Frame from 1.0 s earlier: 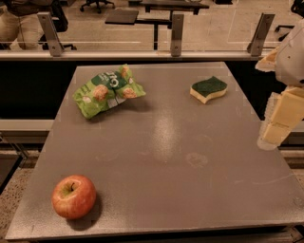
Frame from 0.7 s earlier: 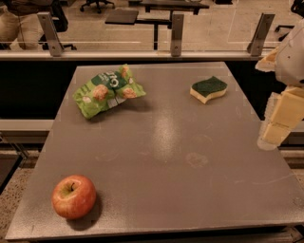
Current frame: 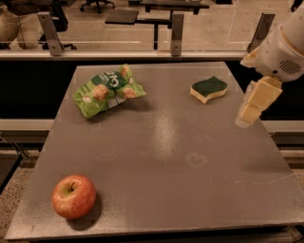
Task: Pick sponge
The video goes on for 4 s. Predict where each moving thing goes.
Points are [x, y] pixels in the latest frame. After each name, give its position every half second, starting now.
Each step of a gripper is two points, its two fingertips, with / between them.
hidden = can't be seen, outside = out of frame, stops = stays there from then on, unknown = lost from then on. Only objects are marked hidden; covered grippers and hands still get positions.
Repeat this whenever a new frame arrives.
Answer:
green and yellow sponge: [209, 89] [209, 89] [209, 89] [209, 89] [209, 89] [209, 89] [206, 90] [202, 87] [199, 75]
robot gripper: [241, 124]/[241, 111] [234, 112]/[235, 101] [228, 106]/[229, 95] [221, 103]/[223, 93] [214, 103]/[217, 94] [210, 104]/[210, 93] [206, 102]/[204, 90] [203, 96]/[201, 85] [201, 84]/[199, 74]

